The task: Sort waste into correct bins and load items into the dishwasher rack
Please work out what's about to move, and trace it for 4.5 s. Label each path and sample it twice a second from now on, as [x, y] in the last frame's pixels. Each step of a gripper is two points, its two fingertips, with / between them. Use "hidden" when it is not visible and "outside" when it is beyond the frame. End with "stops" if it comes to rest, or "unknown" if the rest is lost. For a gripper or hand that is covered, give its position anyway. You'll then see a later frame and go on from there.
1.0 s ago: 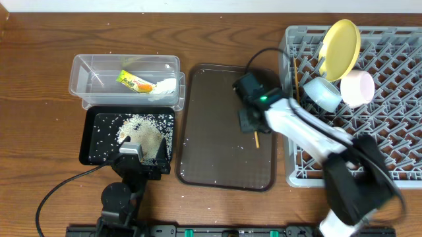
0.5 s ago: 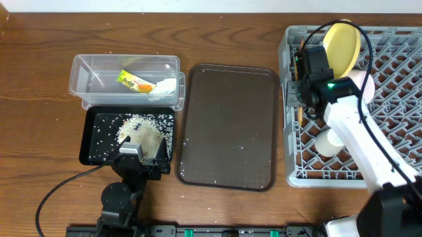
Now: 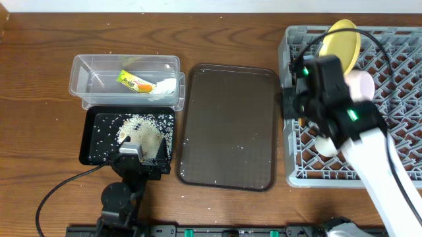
robot's right gripper: [275, 98]/[294, 95] [265, 140]/[299, 120] [314, 125]/[359, 115] [317, 142]/[356, 140] [303, 137]/[339, 132] stops

